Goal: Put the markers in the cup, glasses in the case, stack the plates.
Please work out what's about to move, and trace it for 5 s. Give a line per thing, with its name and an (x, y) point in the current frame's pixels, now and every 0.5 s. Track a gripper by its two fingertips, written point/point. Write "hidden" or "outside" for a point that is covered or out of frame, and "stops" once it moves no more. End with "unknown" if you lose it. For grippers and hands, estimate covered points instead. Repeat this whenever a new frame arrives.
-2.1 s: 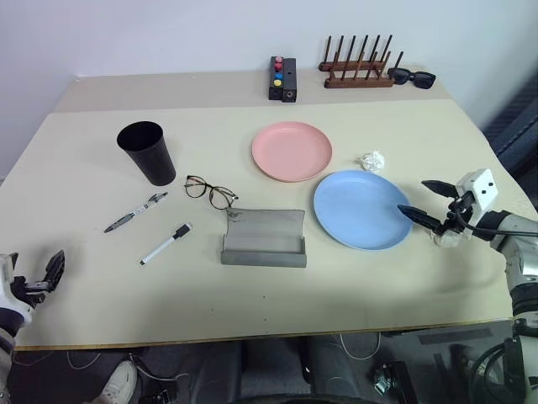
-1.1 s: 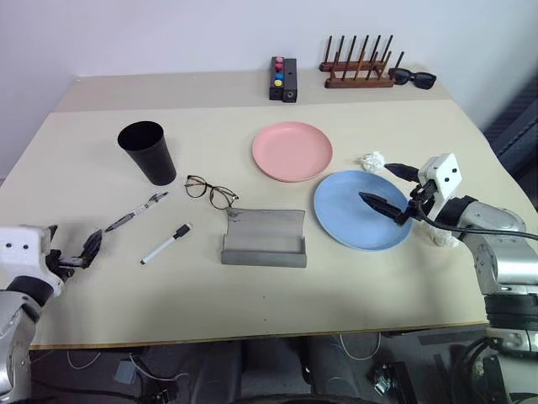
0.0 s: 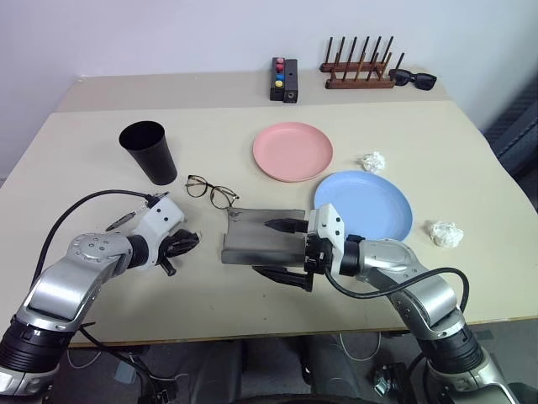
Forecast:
white marker with black cap: (174, 247) (145, 199) hidden hidden hidden hidden hidden hidden hidden hidden hidden
clear pen with grey grip: (137, 211) (140, 210) (139, 210) (137, 211) (136, 212) (134, 212) (130, 214) (129, 216) (132, 222) (149, 131) (109, 82)
small crumpled paper ball: (373, 162) (376, 162) (375, 162) (374, 162) (372, 162) (370, 161) (367, 160) stops
large crumpled paper ball: (446, 234) (448, 235) (447, 234) (446, 234) (446, 233) (443, 232) (439, 230) stops
left gripper: (199, 239)/(193, 234) (169, 187)/(164, 183) (143, 114)/(131, 111) (143, 101)/(123, 99) (143, 88)/(114, 87) (142, 103)/(112, 97) (143, 194)/(109, 176) (155, 215)/(132, 199) (151, 212)/(146, 208) (158, 121)/(154, 117) (113, 68)/(107, 67)
right gripper: (251, 268)/(264, 223) (254, 258)/(264, 212) (238, 225)/(256, 182) (232, 211)/(253, 169) (226, 196)/(250, 156) (226, 197)/(250, 156) (227, 199)/(251, 159) (225, 200)/(249, 160) (224, 199)/(249, 160) (223, 199)/(247, 159) (219, 193)/(244, 152)

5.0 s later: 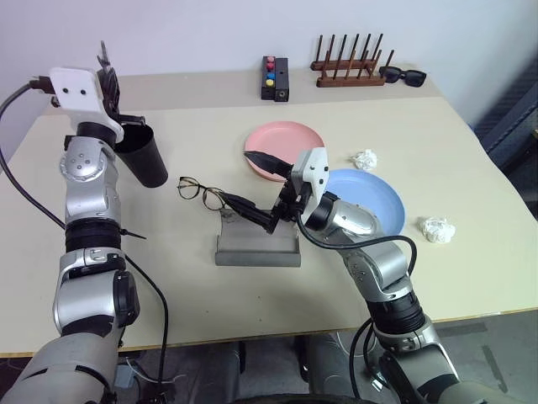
clear pen with grey grip: (109, 82) (125, 112) (137, 139) hidden hidden hidden hidden (149, 157) hidden (150, 157) (151, 157)
round-framed eyeglasses: (203, 193) (203, 193) (203, 193) (203, 193) (205, 193) (204, 193) (203, 193) (203, 189) (211, 179) (260, 216) (258, 230)
left gripper: (113, 68)/(107, 67) (126, 98)/(120, 96) (132, 94)/(119, 93) (147, 66)/(128, 60) (192, 178)/(173, 149) (198, 191)/(192, 159) (204, 204)/(199, 179) (203, 185)/(201, 181) (211, 173)/(209, 169) (260, 207)/(259, 204) (257, 223)/(256, 220)
right gripper: (219, 193)/(244, 152) (219, 190)/(245, 151) (219, 191)/(245, 151) (222, 191)/(247, 151) (227, 193)/(251, 154) (225, 189)/(251, 151) (228, 188)/(256, 151) (228, 189)/(256, 152) (241, 202)/(265, 163) (287, 234)/(304, 196) (302, 240)/(320, 202)

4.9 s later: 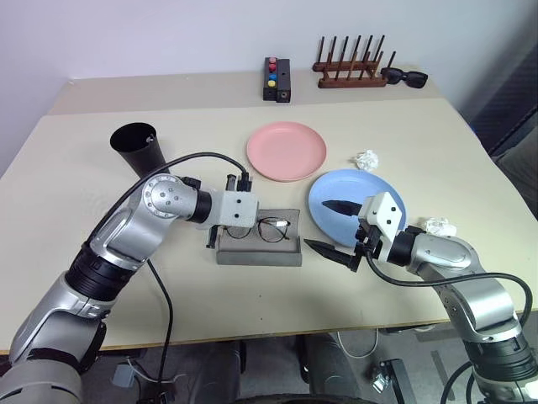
round-framed eyeglasses: (257, 228) (259, 240) (256, 239) (261, 241) hidden hidden hidden hidden hidden hidden hidden
grey glasses case: (260, 238) (261, 238) (259, 238) (263, 245) (263, 248) (261, 249) (259, 250) (260, 250) (263, 250) stops
pink plate: (286, 151) (288, 151) (286, 151) (292, 151) (291, 151) (289, 151) (286, 151) (291, 147) (318, 126) (372, 198) (363, 215)
blue plate: (357, 208) (358, 209) (356, 208) (362, 210) (362, 210) (360, 210) (357, 208) (358, 209) (360, 216) stops
left gripper: (256, 221)/(256, 217) (260, 235)/(259, 231) (257, 181)/(256, 178) (255, 216)/(253, 213) (255, 213)/(254, 210) (236, 186)/(235, 183) (204, 206)/(203, 203) (208, 217)/(206, 215) (222, 205)/(220, 203) (245, 205)/(243, 203) (245, 208)/(243, 205)
right gripper: (303, 240)/(321, 203) (298, 239)/(316, 200) (298, 237)/(317, 199) (298, 235)/(317, 197) (298, 230)/(317, 193) (296, 207)/(319, 173) (276, 192)/(290, 163) (279, 182)/(287, 170) (301, 170)/(304, 164) (354, 233)/(357, 228) (349, 235)/(362, 203)

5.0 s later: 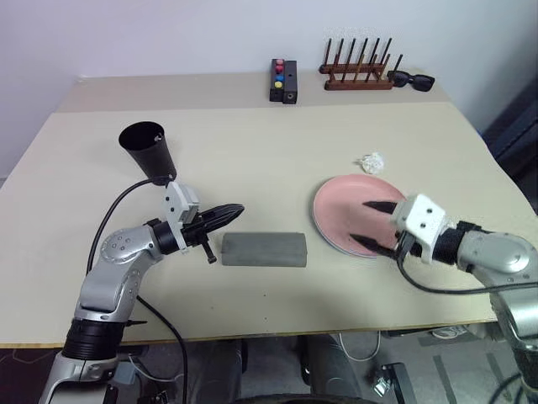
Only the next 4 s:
small crumpled paper ball: (372, 162) (375, 164) (374, 175) (375, 188) (371, 207) (377, 211) stops
large crumpled paper ball: hidden hidden hidden hidden hidden (445, 233) (434, 224) (403, 199) (402, 207)
left gripper: (245, 208)/(243, 205) (248, 197)/(246, 194) (248, 196)/(246, 193) (247, 197)/(246, 194) (254, 198)/(252, 195) (262, 200)/(260, 198) (259, 203)/(257, 200) (246, 199)/(244, 197) (182, 208)/(179, 205)
right gripper: (349, 235)/(362, 203) (360, 162)/(378, 151) (362, 175)/(376, 164) (367, 192)/(378, 179) (374, 212)/(392, 193) (427, 232)/(452, 215) (434, 228)/(445, 222) (393, 199)/(405, 190) (373, 186)/(395, 169)

